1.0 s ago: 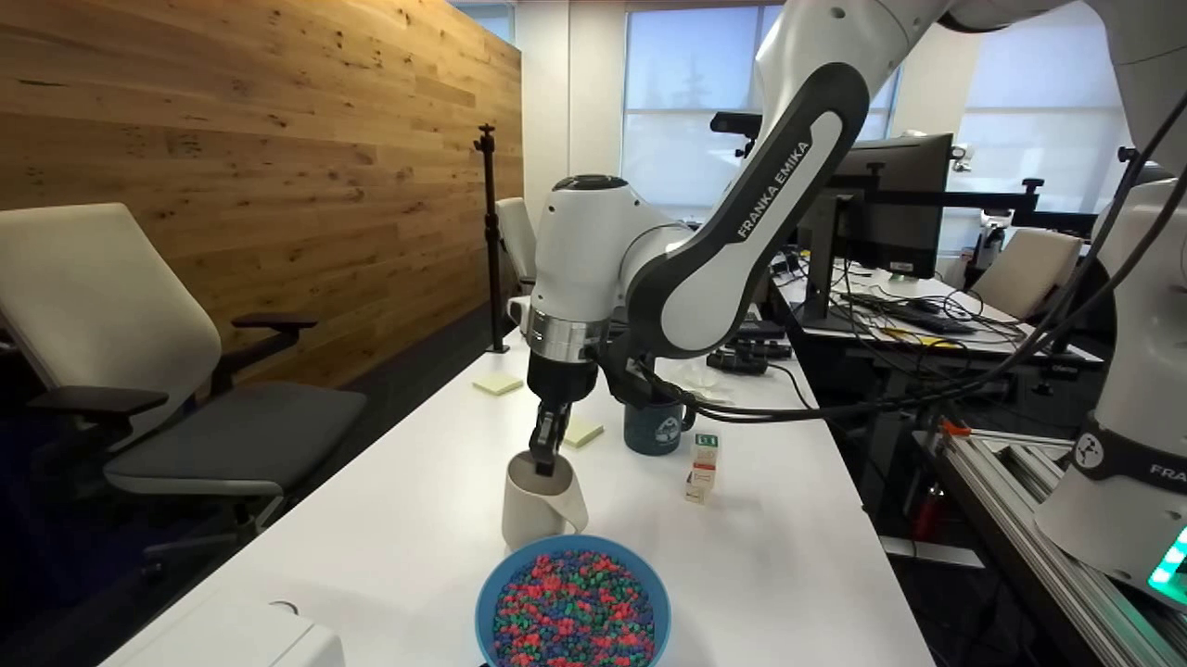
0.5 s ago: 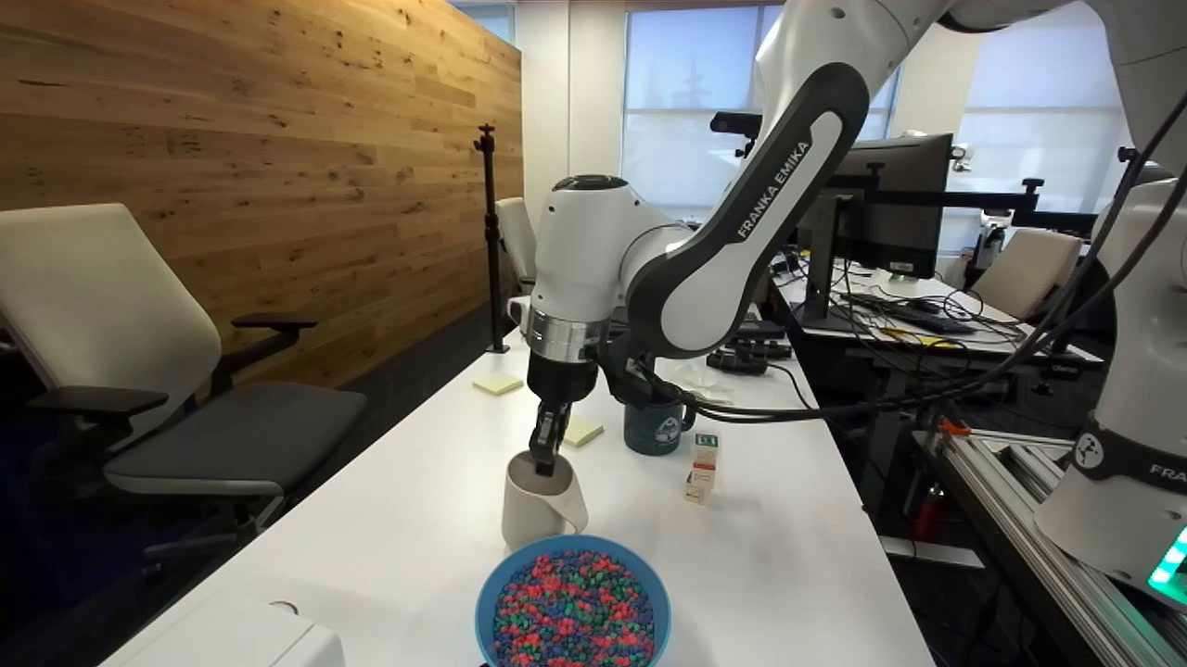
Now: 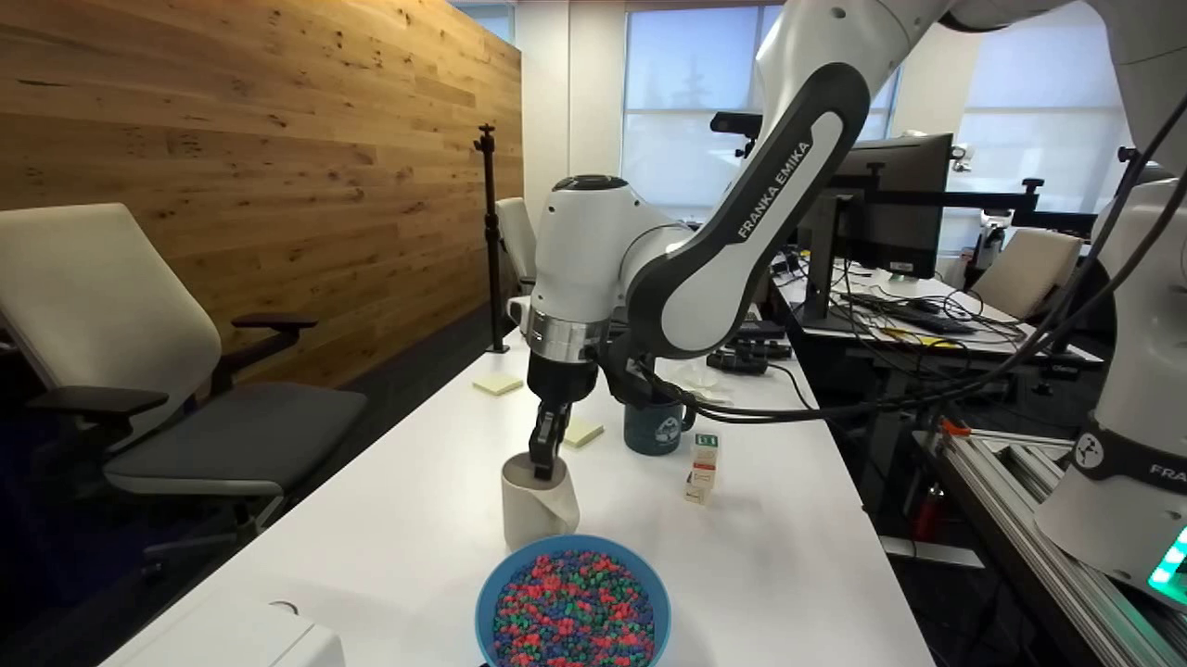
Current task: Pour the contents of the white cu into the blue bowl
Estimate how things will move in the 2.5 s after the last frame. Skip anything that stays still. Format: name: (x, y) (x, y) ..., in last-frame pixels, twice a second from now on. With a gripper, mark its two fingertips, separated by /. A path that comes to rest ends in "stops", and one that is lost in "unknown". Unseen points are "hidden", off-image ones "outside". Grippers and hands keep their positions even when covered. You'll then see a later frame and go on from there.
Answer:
gripper: (546, 464)/(542, 476) (549, 453)/(539, 482) (544, 425)/(527, 470) (527, 407)/(508, 453) (529, 408)/(511, 455) (539, 411)/(517, 457)

